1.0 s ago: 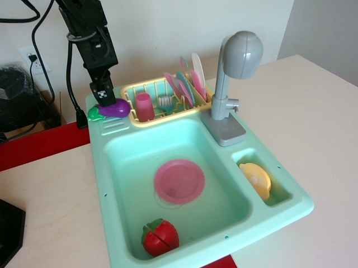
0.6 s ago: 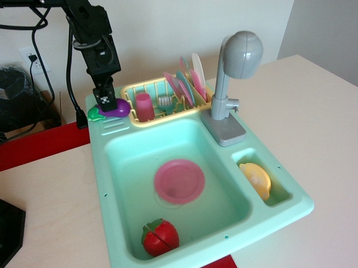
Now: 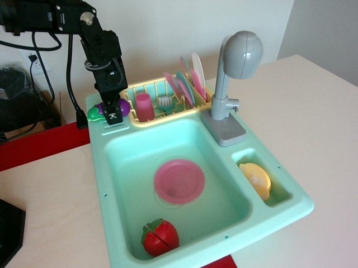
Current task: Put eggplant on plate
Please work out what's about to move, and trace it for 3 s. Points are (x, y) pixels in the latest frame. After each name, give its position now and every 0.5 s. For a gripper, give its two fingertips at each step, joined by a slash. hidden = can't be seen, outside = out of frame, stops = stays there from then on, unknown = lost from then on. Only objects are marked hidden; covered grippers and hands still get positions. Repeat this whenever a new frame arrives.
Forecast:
purple toy eggplant: (111, 109) (112, 112) (120, 104) (158, 129) (170, 169) (170, 171) (173, 165)
black robot gripper: (115, 123)/(111, 107) (119, 124)/(113, 110) (128, 116)/(121, 103) (166, 142)/(161, 127) (176, 188)/(173, 169) (168, 186)/(163, 170) (157, 173)/(149, 160)

